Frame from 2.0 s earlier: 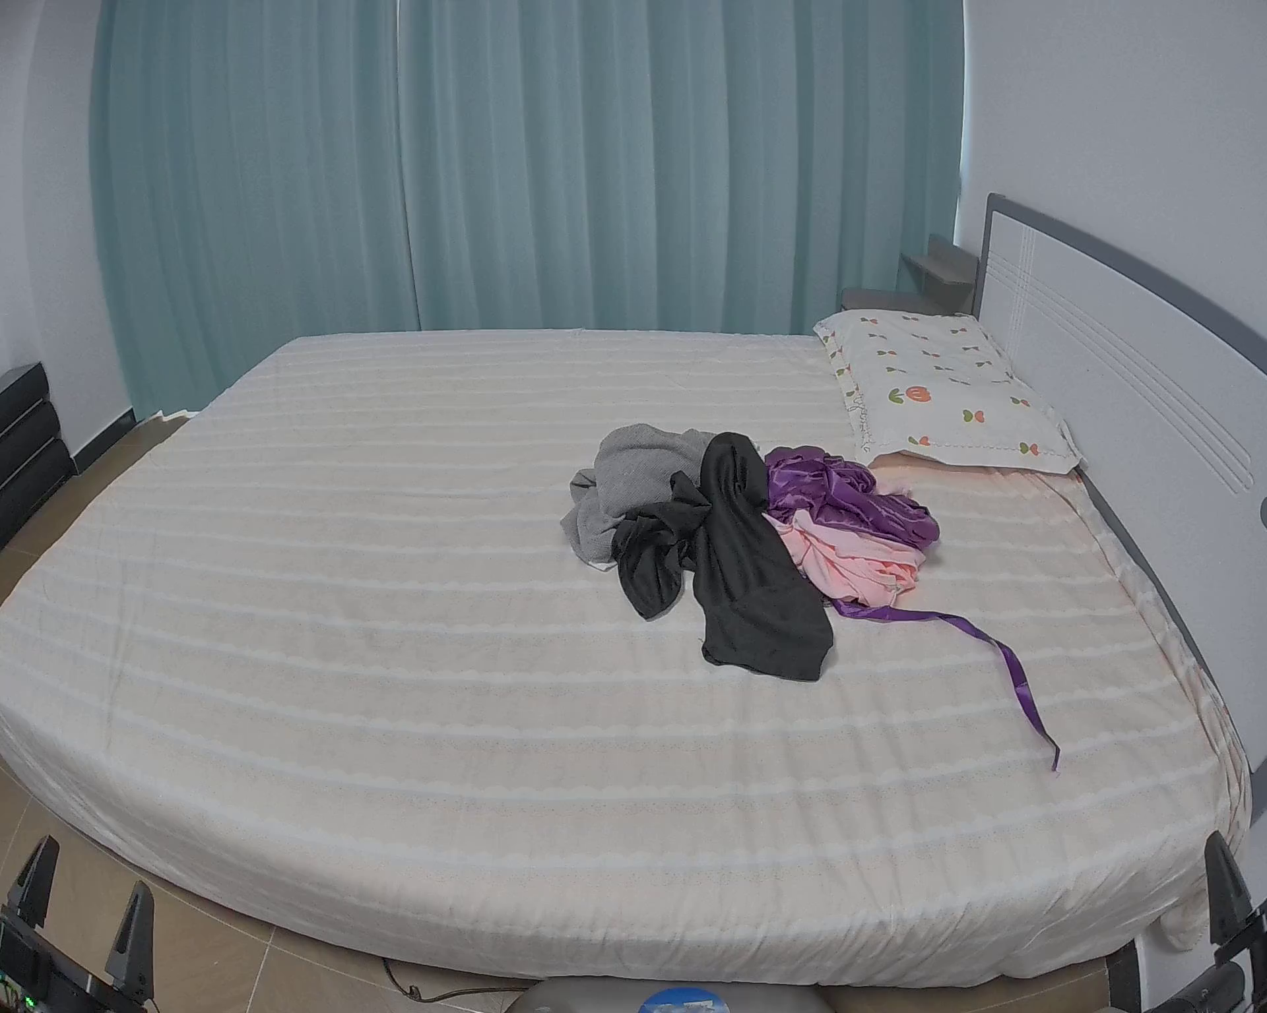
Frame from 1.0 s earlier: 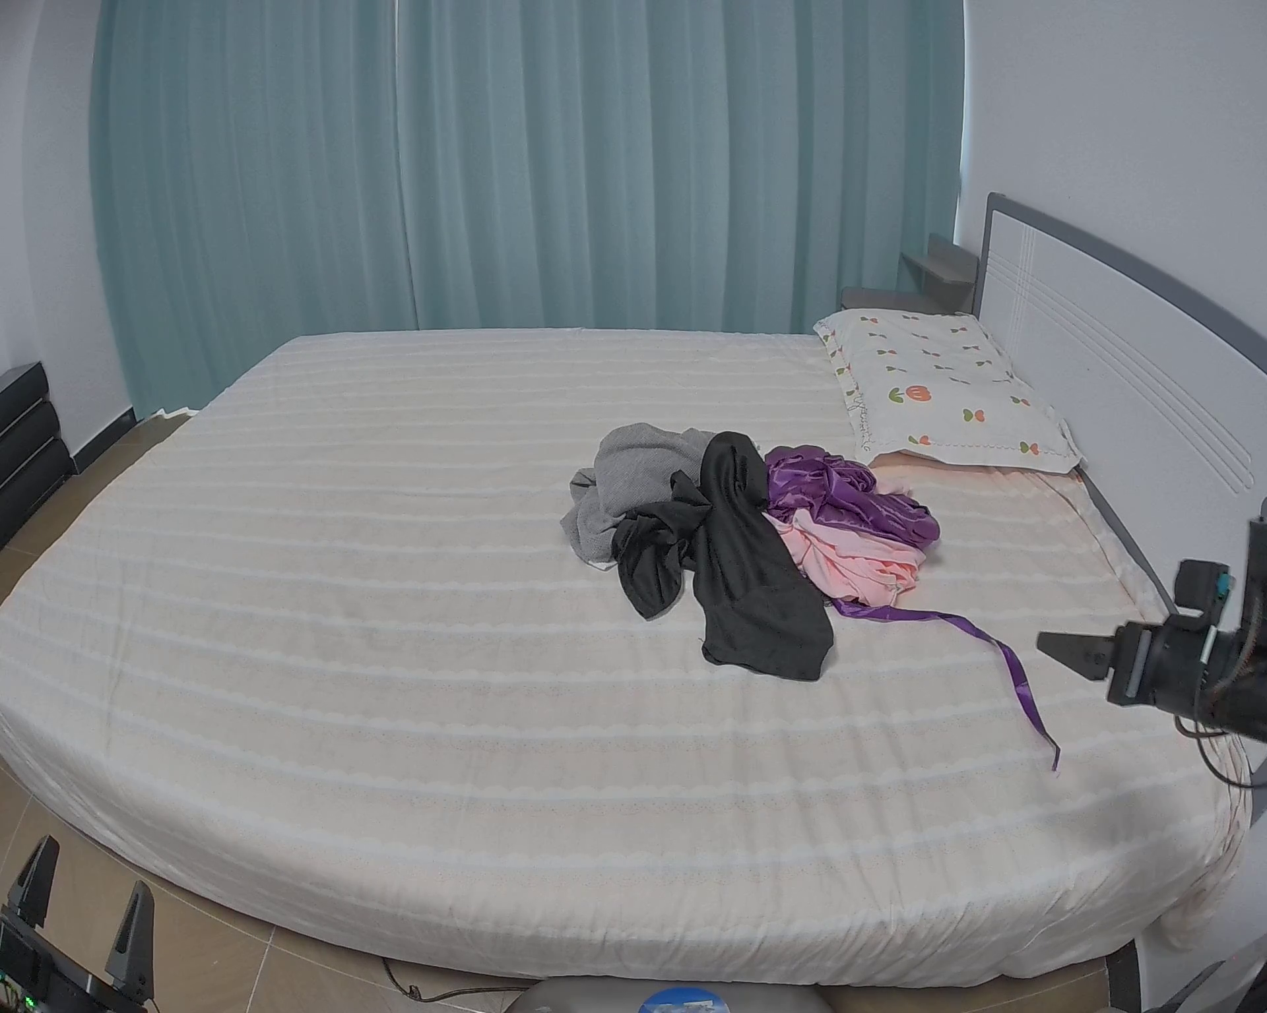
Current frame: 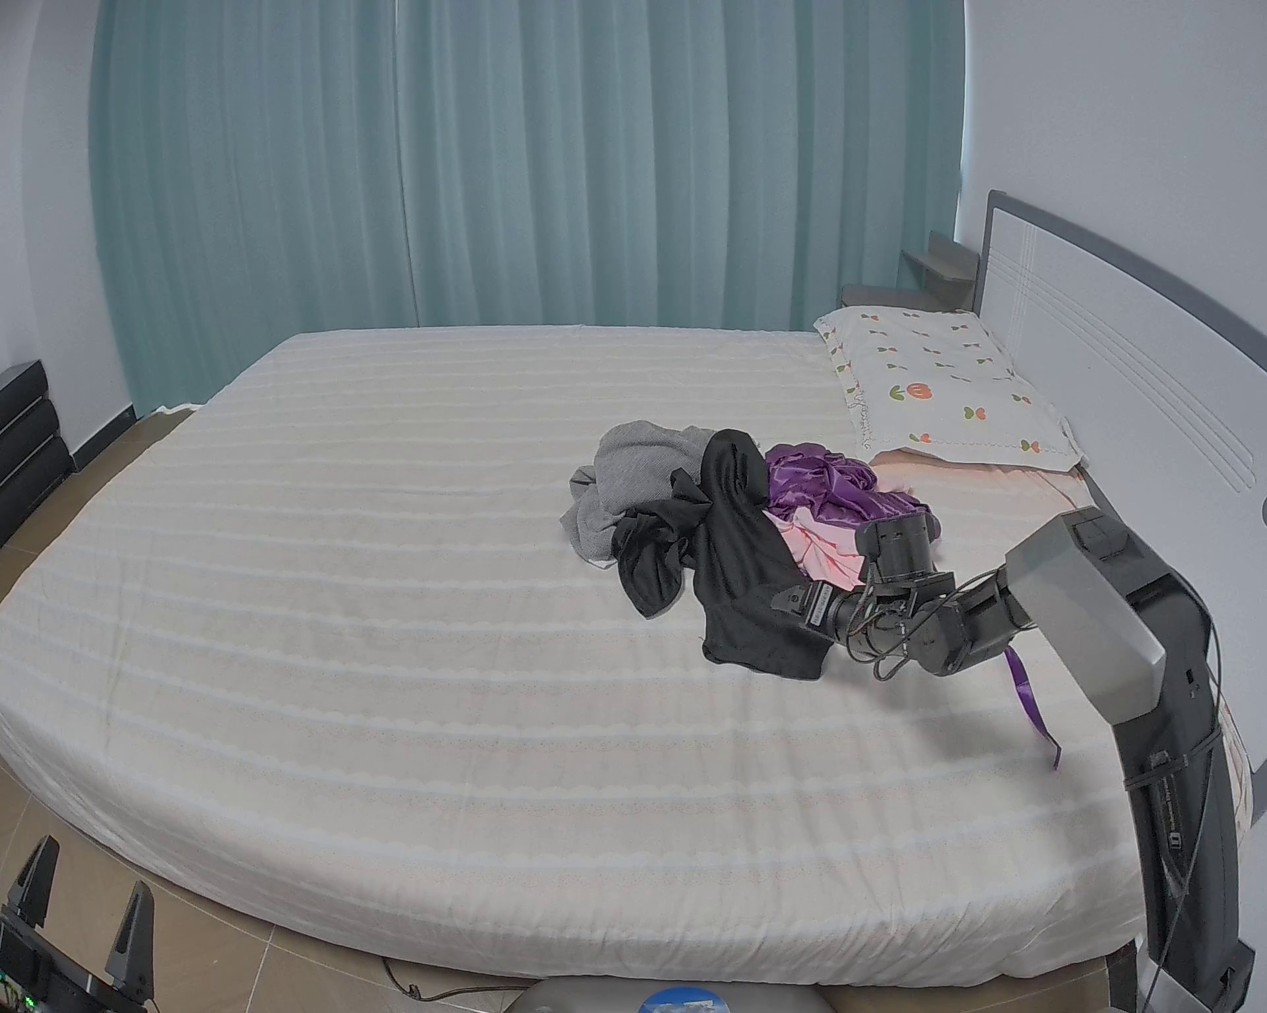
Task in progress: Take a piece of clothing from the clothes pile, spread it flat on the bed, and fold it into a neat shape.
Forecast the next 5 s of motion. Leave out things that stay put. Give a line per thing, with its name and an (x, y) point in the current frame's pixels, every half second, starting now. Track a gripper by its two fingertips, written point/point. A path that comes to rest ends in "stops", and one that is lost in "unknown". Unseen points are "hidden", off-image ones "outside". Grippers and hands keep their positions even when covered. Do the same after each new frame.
black T-shirt: (725, 556) (725, 556) (725, 556) (755, 549) (794, 540) (808, 547) (814, 550) (815, 556) (812, 553) (809, 544) (802, 553)
robot's left gripper: (57, 841)/(144, 886) (57, 841)/(144, 886) (57, 841)/(144, 886) (57, 842)/(144, 886) (57, 841)/(144, 886) (62, 843)/(152, 893) (20, 783)/(96, 834) (140, 746)/(224, 783) (322, 744)/(415, 761) (519, 730)/(614, 744) (594, 691)/(681, 701)
robot's right gripper: (779, 604)/(844, 633) (764, 614)/(825, 646) (792, 637)/(796, 639) (811, 629)/(814, 632) (847, 411)/(850, 416) (875, 313)/(877, 320) (885, 331)/(887, 339) (884, 350)/(886, 357) (879, 337)/(881, 344) (878, 314)/(881, 321) (866, 304)/(868, 311)

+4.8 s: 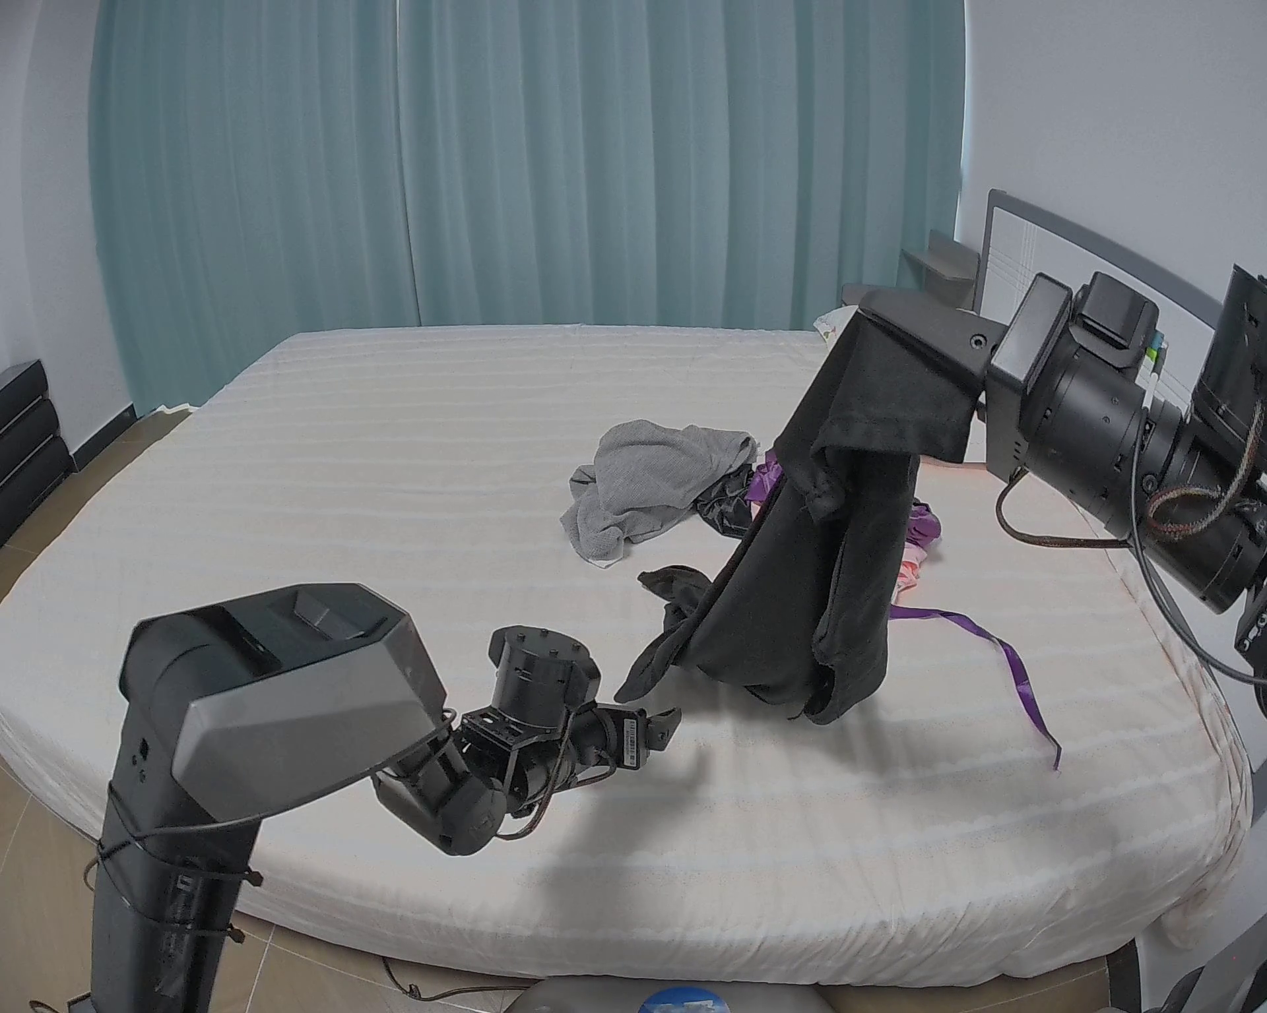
black T-shirt: (806, 538) (797, 574) (788, 611) (757, 571) (713, 605) (703, 704) (693, 689) (683, 675) (687, 669) (717, 659) (719, 661)
robot's left gripper: (580, 702)/(671, 713) (622, 680)/(648, 682) (584, 659)/(589, 658) (503, 461)/(509, 458) (466, 468)/(471, 464) (523, 642)/(528, 638) (521, 665)/(526, 661) (527, 648)/(532, 643) (516, 624)/(520, 619) (506, 605)/(510, 600) (500, 598)/(504, 593)
robot's right gripper: (868, 304)/(870, 311) (869, 301)/(871, 308) (881, 352)/(884, 358) (910, 283)/(913, 288) (879, 423)/(882, 428) (820, 571)/(823, 575) (809, 601)/(813, 606) (801, 608)/(805, 612) (816, 590)/(821, 594) (845, 559)/(849, 563) (846, 560)/(850, 563)

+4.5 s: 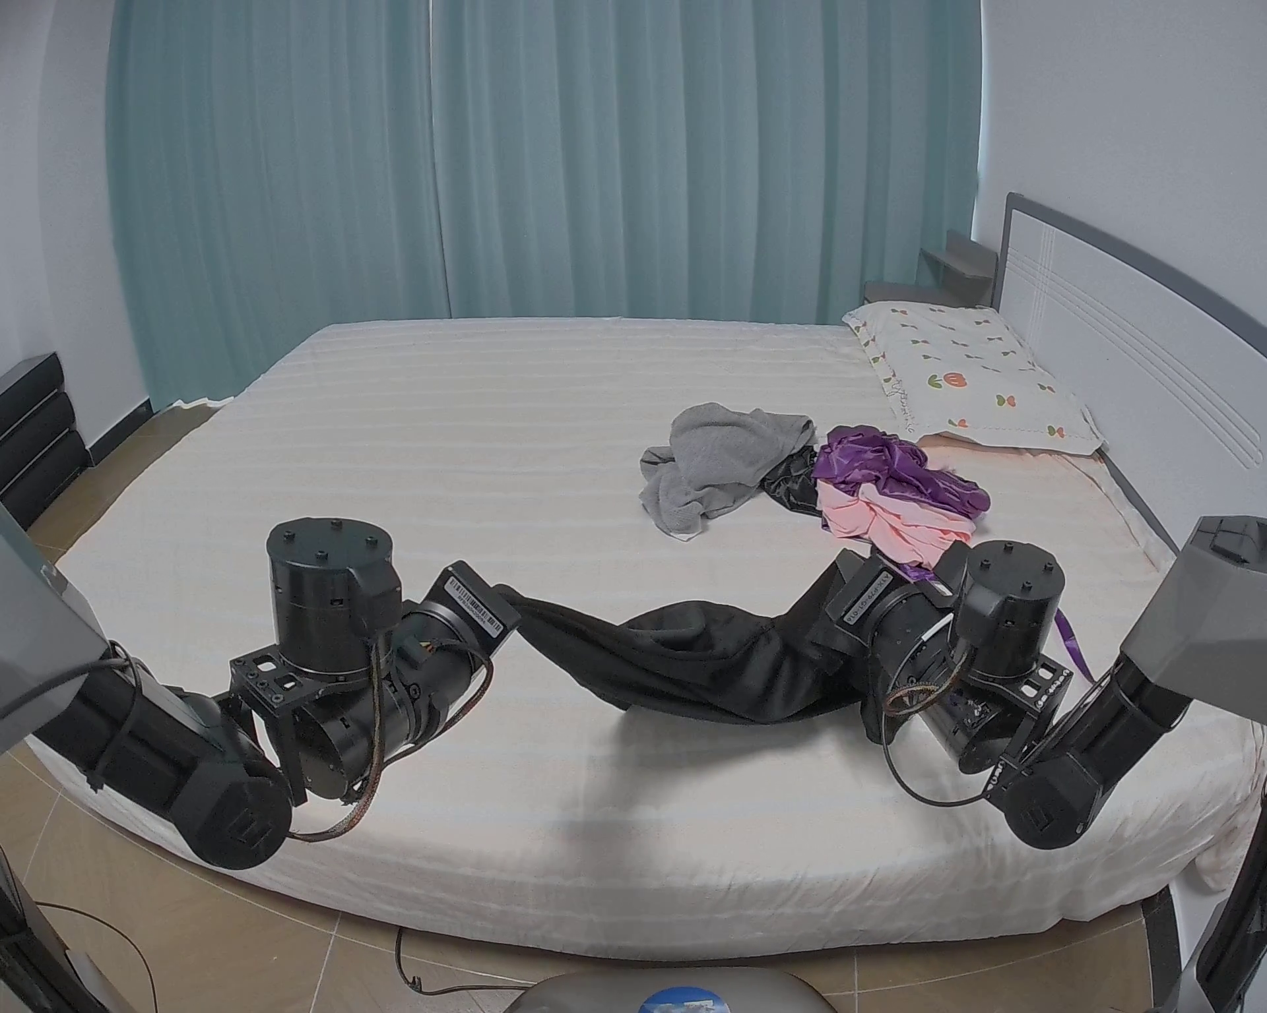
black T-shirt: (717, 659) (719, 661) (721, 663) (723, 665) (724, 672) (732, 666) (720, 609) (697, 584) (693, 619) (687, 714) (684, 729)
robot's left gripper: (506, 605)/(510, 600) (500, 598)/(504, 593) (494, 591)/(498, 586) (481, 583)/(485, 577) (456, 598)/(460, 592) (416, 626)/(420, 622) (347, 516)/(351, 510) (402, 398)/(406, 391) (455, 414)/(459, 408) (497, 527)/(500, 523) (483, 628)/(539, 573)
robot's right gripper: (845, 559)/(849, 563) (846, 560)/(850, 563) (844, 559)/(849, 562) (843, 557)/(847, 560) (865, 550)/(869, 553) (943, 552)/(947, 556) (1040, 378)/(1043, 384) (1004, 283)/(1008, 288) (935, 330)/(939, 334) (880, 450)/(883, 452) (828, 539)/(875, 566)

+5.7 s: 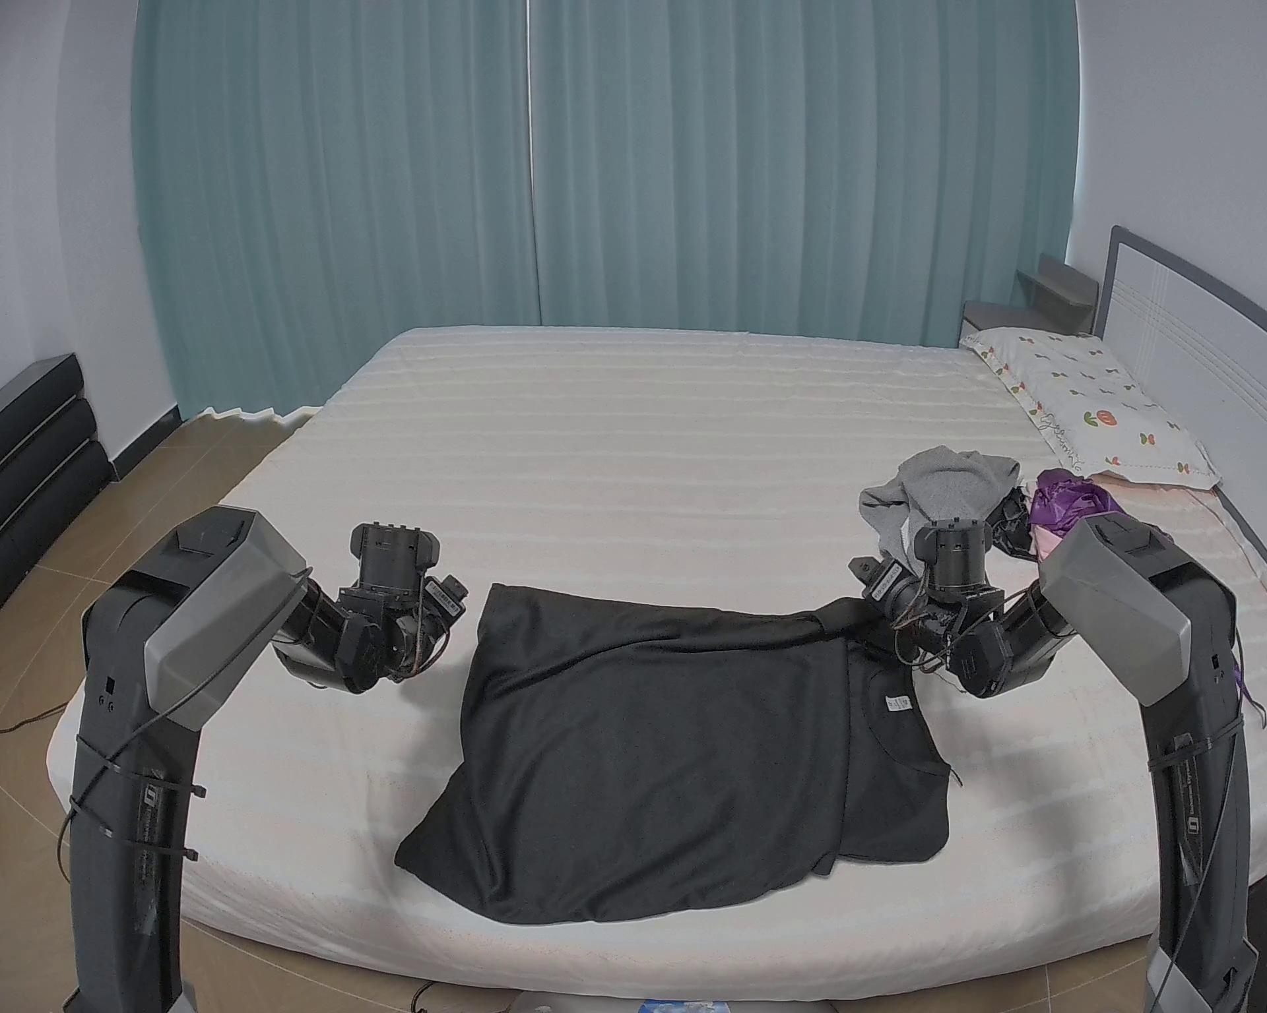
black T-shirt: (681, 750) (683, 748) (683, 748) (683, 748) (683, 748) (679, 731) (673, 702) (669, 696) (630, 698) stops
robot's left gripper: (406, 652)/(459, 594) (420, 695)/(461, 622) (425, 701)/(455, 620) (421, 712)/(453, 633) (432, 729)/(467, 651) (432, 756)/(470, 677) (441, 795)/(483, 717) (447, 790)/(486, 709) (408, 806)/(459, 734) (363, 822)/(424, 764) (357, 807)/(400, 770)
robot's right gripper: (856, 567)/(909, 613) (881, 505)/(914, 571) (879, 567)/(934, 609) (887, 601)/(949, 628) (895, 637)/(953, 682) (886, 682)/(937, 740) (868, 728)/(921, 782) stops

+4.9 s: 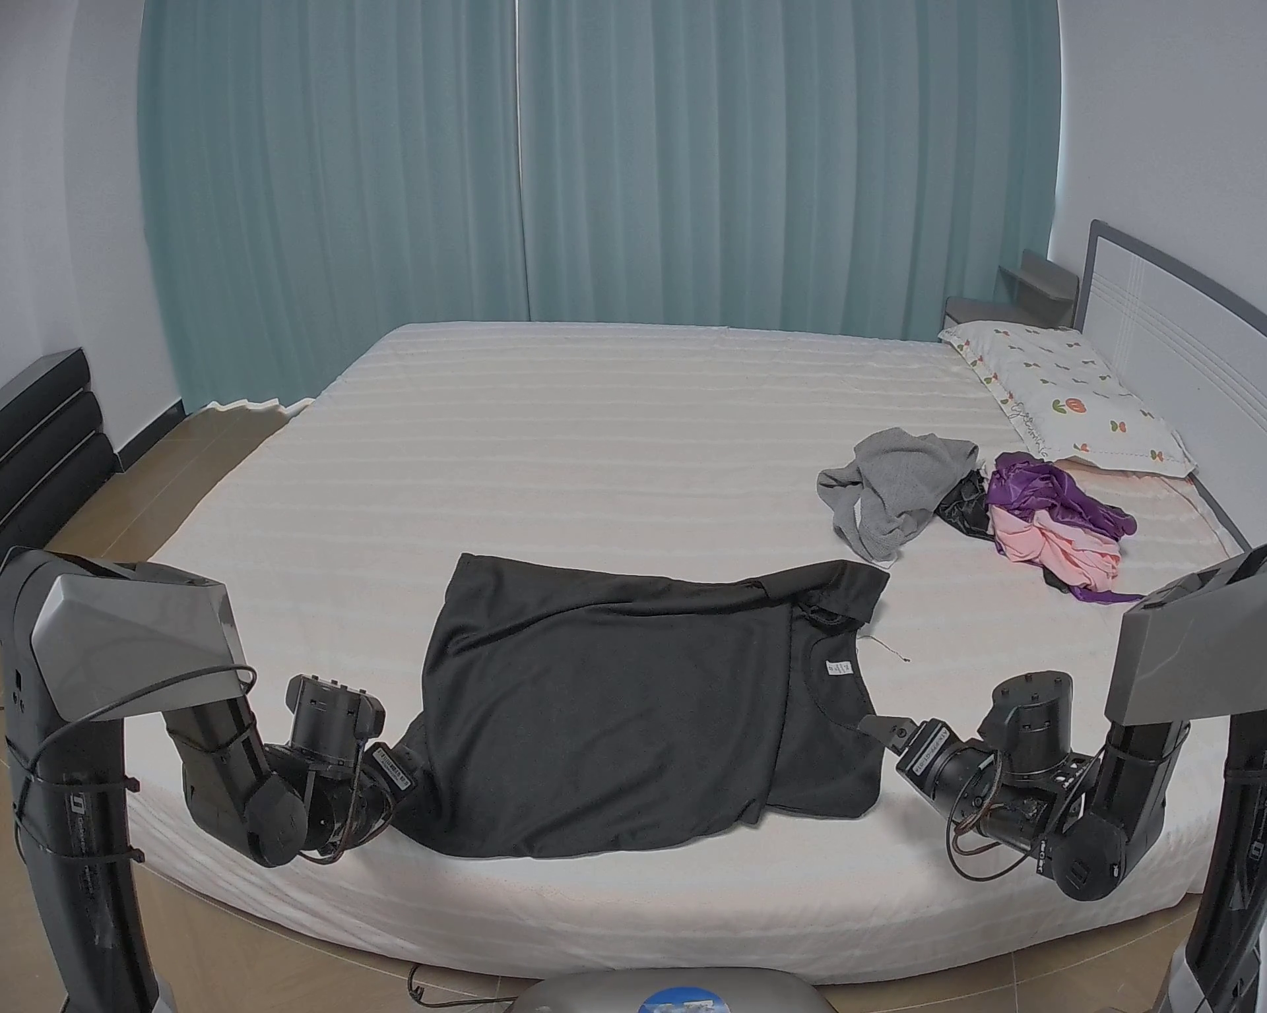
black T-shirt: (630, 702) (628, 704) (626, 704) (629, 693) (633, 682) (636, 671) stops
robot's left gripper: (357, 814)/(416, 763) (354, 798)/(358, 795) (336, 801)/(340, 799) (328, 797)/(332, 795) (307, 744)/(310, 741) (310, 735)/(314, 732) (311, 739)/(314, 736) stops
robot's right gripper: (867, 725)/(918, 778) (867, 735)/(920, 785) (843, 756)/(905, 797) (822, 748)/(868, 775) (881, 664)/(884, 667) (861, 585)/(864, 588) (813, 570)/(866, 618) (845, 600)/(901, 652) (789, 684)/(854, 728) (749, 688)/(815, 730) (785, 715)/(790, 718)

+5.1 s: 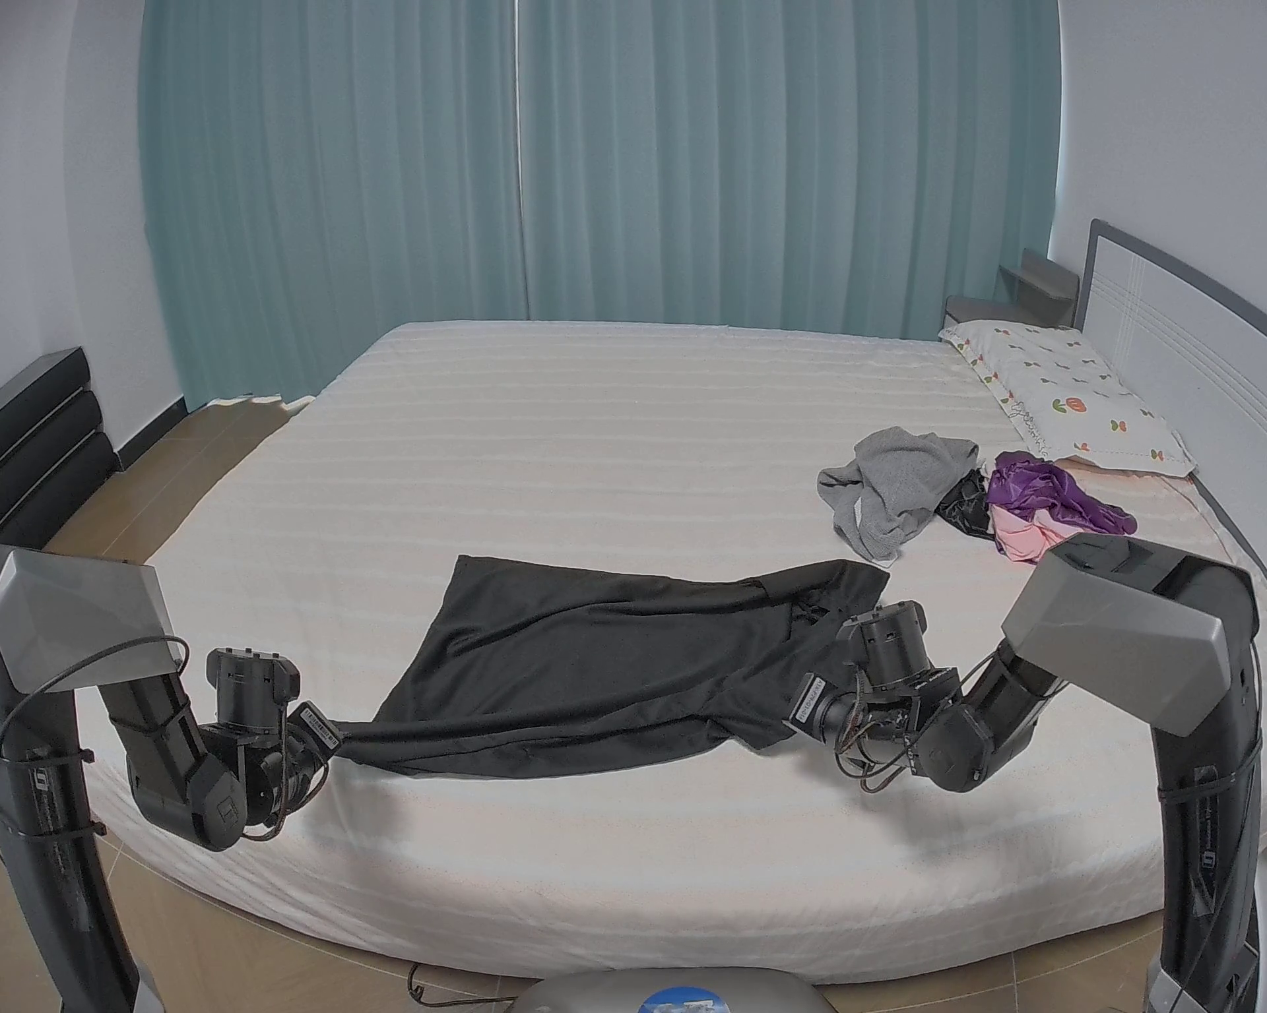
black T-shirt: (631, 667) (637, 683) (643, 709) (645, 718) (646, 719) (649, 722) (651, 739) (651, 749) (651, 750) (657, 751) (663, 752)
robot's left gripper: (311, 745)/(314, 742) (312, 752)/(315, 749) (329, 780)/(332, 778) (330, 780)/(334, 778) (330, 782)/(334, 780) (325, 806)/(329, 804) (314, 851)/(318, 850) (311, 868)/(352, 862) (287, 841)/(371, 822) (292, 800)/(371, 766) (299, 795)/(376, 758)
robot's right gripper: (794, 717)/(798, 720) (859, 761)/(863, 763) (887, 855)/(926, 861) (864, 812)/(940, 832) (876, 825)/(917, 837) (931, 847)/(936, 848) (970, 867)/(974, 868) (940, 868)/(976, 872) (894, 780)/(964, 812) (861, 744)/(920, 793) (861, 761)/(920, 809)

